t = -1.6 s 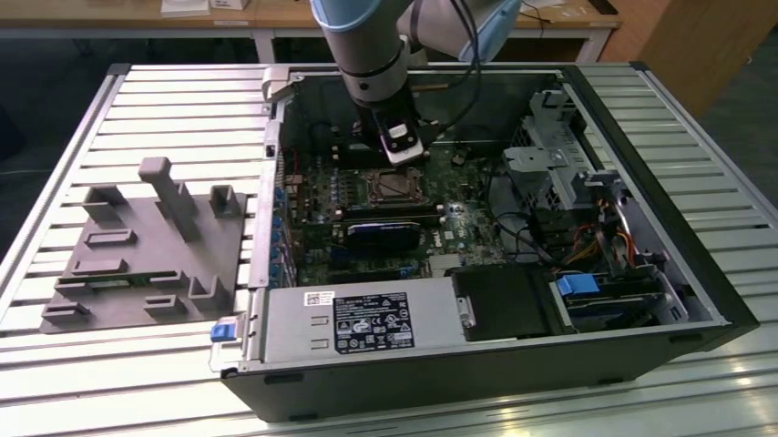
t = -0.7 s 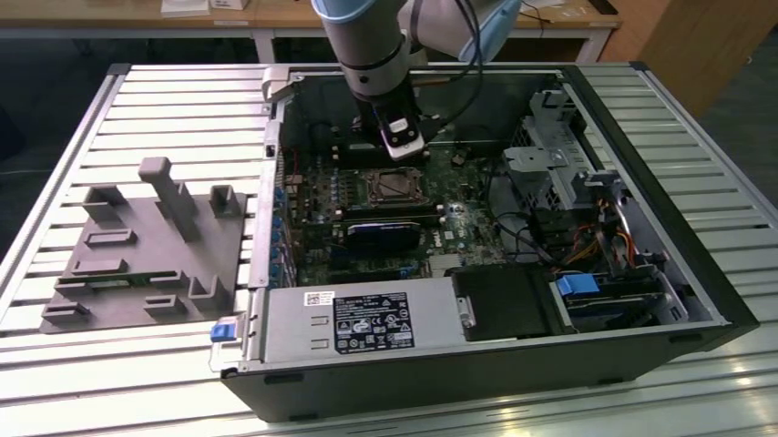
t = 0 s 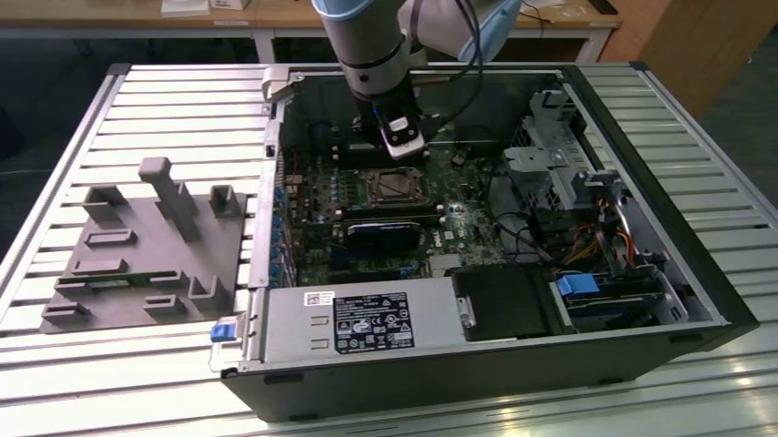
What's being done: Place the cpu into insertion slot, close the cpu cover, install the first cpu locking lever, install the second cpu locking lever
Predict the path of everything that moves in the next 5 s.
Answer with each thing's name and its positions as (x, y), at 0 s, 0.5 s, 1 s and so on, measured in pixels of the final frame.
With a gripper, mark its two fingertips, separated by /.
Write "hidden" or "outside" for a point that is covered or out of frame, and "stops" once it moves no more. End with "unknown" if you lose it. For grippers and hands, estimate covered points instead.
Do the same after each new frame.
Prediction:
gripper: (404, 165)/(404, 165) (404, 169)/(404, 169) (405, 171)/(404, 171) (400, 173)/(400, 173) (393, 175)/(393, 175) (393, 175)/(393, 175) (393, 179)/(393, 179) (394, 183)/(394, 183) stops

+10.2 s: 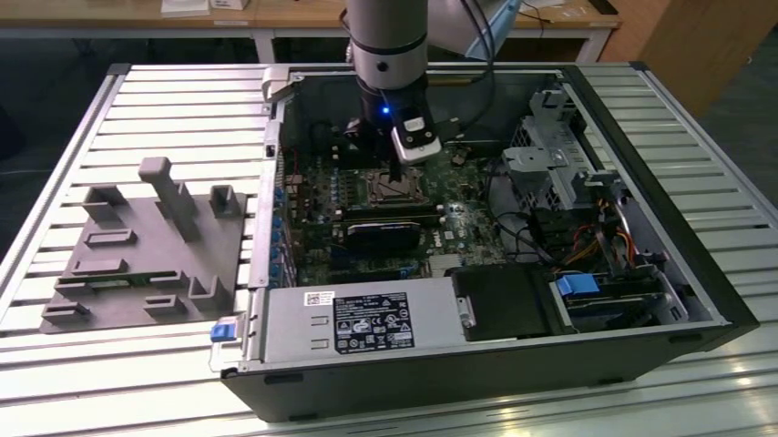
gripper: (398, 182)/(397, 182) (399, 186)/(399, 186) (401, 191)/(401, 191) (402, 195)/(402, 195) (401, 196)/(401, 196) (398, 198)/(398, 198) (396, 201)/(396, 201) (392, 203)/(392, 203) stops

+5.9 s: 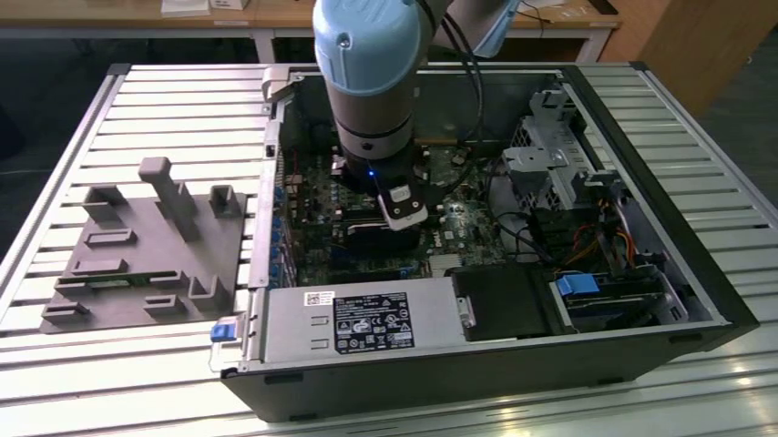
gripper: (383, 206)/(383, 206) (382, 206)/(382, 206) (378, 204)/(378, 204) (376, 204)/(376, 204) (375, 206)/(375, 206) (374, 206)/(374, 206) (370, 206)/(370, 206) stops

